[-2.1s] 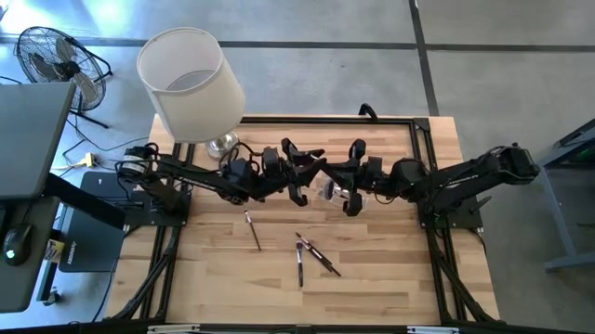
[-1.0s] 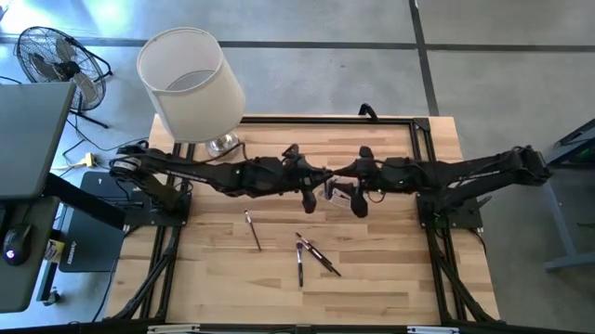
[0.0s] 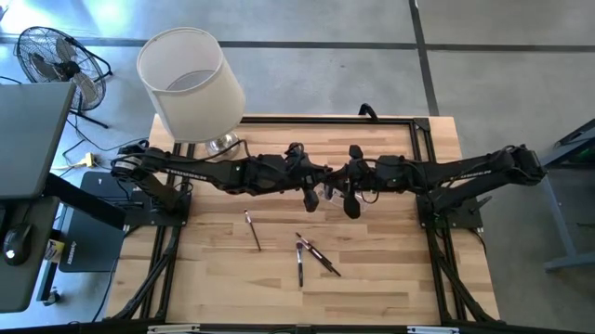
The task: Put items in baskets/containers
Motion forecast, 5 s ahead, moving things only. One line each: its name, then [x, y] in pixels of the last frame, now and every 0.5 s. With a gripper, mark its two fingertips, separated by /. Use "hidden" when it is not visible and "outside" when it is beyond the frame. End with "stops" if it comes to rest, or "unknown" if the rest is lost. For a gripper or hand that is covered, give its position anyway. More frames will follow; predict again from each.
slim black makeup brush: [327, 174] [328, 174] [335, 172] [353, 171] [362, 176] [361, 186] [360, 194] stops
robot's left gripper: [333, 170]/[334, 172] [332, 167]/[334, 172] [315, 159]/[318, 165] [284, 187]/[287, 193] [270, 202]/[273, 207] [270, 201]/[273, 206] [271, 200]/[274, 204] [273, 203]/[276, 208] [273, 207]/[276, 212] [272, 212]/[274, 217] [271, 215]/[273, 220]
robot's right gripper: [321, 180]/[321, 179] [321, 180]/[322, 178] [330, 174]/[331, 173] [354, 168]/[355, 167] [357, 182]/[358, 181] [361, 185]/[362, 184] [359, 195]/[360, 194] [357, 192]/[357, 192] [335, 213]/[335, 213] [328, 248]/[328, 248] [321, 249]/[323, 246]

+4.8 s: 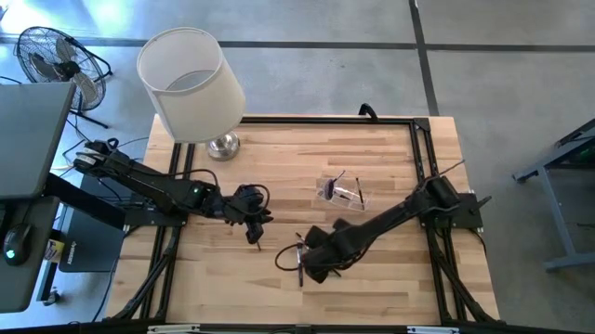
black makeup brush with silver band: [314, 249] [314, 249] [314, 249] [313, 250] [313, 250] [313, 249] [313, 249] [314, 248] [314, 248] [316, 241] [319, 233]
robot's right gripper: [323, 250]/[324, 249] [316, 254]/[318, 248] [319, 252]/[322, 247] [319, 254]/[322, 249] [316, 257]/[319, 252] [319, 252]/[321, 247] [316, 248]/[319, 243] [313, 252]/[316, 247] [315, 253]/[317, 248] [317, 246]/[317, 245] [319, 236]/[319, 236]

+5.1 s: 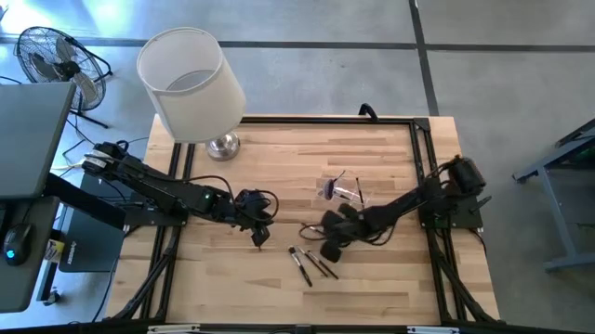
robot's left gripper: [272, 217]/[274, 222] [278, 211]/[281, 216] [282, 220]/[283, 226] [295, 224]/[294, 230] [302, 219]/[300, 225] [305, 227]/[303, 232] [306, 226]/[305, 231] [301, 229]/[301, 230] [300, 231]/[300, 231] [304, 230]/[304, 230] [305, 228]/[305, 228]
robot's right gripper: [323, 234]/[323, 234] [328, 232]/[328, 232] [331, 239]/[331, 239] [333, 239]/[333, 239] [331, 235]/[331, 235] [332, 235]/[332, 235] [333, 237]/[333, 237] [333, 238]/[333, 238] [328, 239]/[328, 239] [335, 235]/[335, 235] [336, 239]/[337, 237]

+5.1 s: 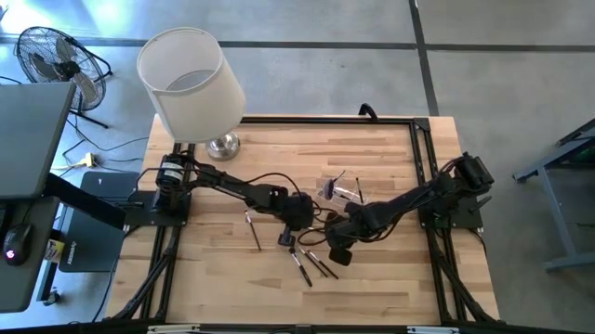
black makeup brush with silver band: [322, 233] [320, 233] [319, 232] [319, 230] [322, 225] [322, 222] [323, 224] [323, 227] [323, 227] [327, 228] [334, 231]
robot's left gripper: [305, 228]/[305, 228] [302, 228]/[302, 228] [302, 230]/[302, 230] [304, 226]/[304, 226] [309, 220]/[309, 220] [307, 220]/[307, 220] [306, 222]/[306, 222] [306, 224]/[306, 224] [308, 226]/[308, 226] [309, 215]/[308, 220] [299, 196]/[298, 198]
robot's right gripper: [336, 239]/[337, 235] [351, 259]/[354, 254] [334, 260]/[335, 259] [329, 245]/[332, 236] [336, 235]/[338, 227] [332, 230]/[332, 224] [334, 235]/[335, 228] [335, 234]/[336, 229] [337, 233]/[337, 232] [343, 235]/[343, 234] [343, 247]/[343, 247]

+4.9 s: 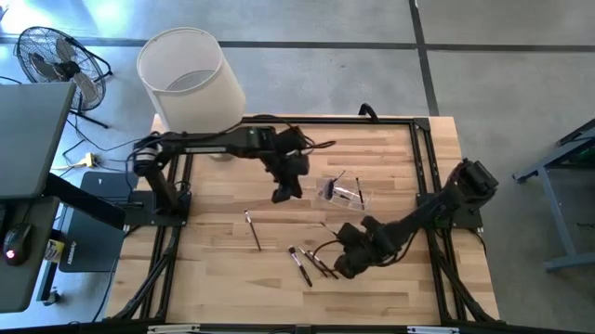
black makeup brush with silver band: [335, 234] [331, 221] [343, 201] [356, 181] [361, 179] [353, 190] [350, 191] [348, 188] [348, 191] stops
robot's left gripper: [301, 195]/[301, 198] [289, 205]/[289, 205] [296, 212]/[296, 212] [296, 211]/[296, 211] [297, 209]/[297, 209] [297, 208]/[297, 208] [297, 208]/[297, 208] [297, 208]/[297, 208] [297, 208]/[297, 208] [297, 210]/[297, 210] [292, 212]/[292, 212]
robot's right gripper: [346, 246]/[346, 245] [328, 239]/[329, 238] [339, 201]/[340, 200] [345, 186]/[345, 186] [355, 187]/[355, 187] [354, 193]/[355, 192] [354, 193]/[356, 192] [353, 194]/[354, 194] [354, 190]/[354, 190] [347, 180]/[347, 180] [341, 179]/[341, 179]

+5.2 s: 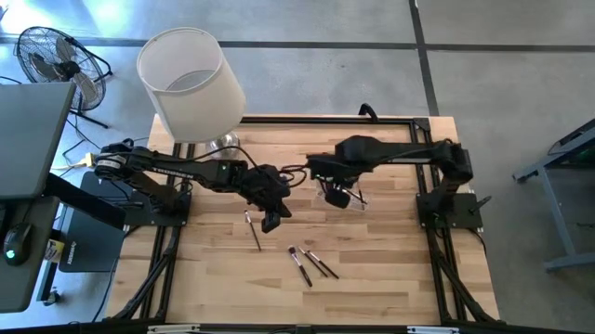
black makeup brush with silver band: [351, 194] [351, 194] [352, 193] [352, 189] [356, 181] [358, 179] [358, 185] stops
robot's left gripper: [291, 215]/[291, 215] [291, 218]/[291, 218] [291, 218]/[291, 218] [290, 218]/[290, 218] [291, 219]/[291, 219] [291, 220]/[291, 220] [291, 220]/[291, 220] [294, 215]/[294, 215] [272, 210]/[272, 210] [248, 223]/[248, 223] [243, 252]/[243, 252]
robot's right gripper: [345, 179]/[345, 177] [347, 195]/[350, 187] [344, 196]/[346, 190] [346, 189]/[346, 188] [347, 177]/[347, 176] [356, 178]/[356, 177] [357, 184]/[359, 182] [355, 186]/[357, 184] [358, 181]/[358, 181] [335, 210]/[336, 210] [314, 239]/[314, 239]

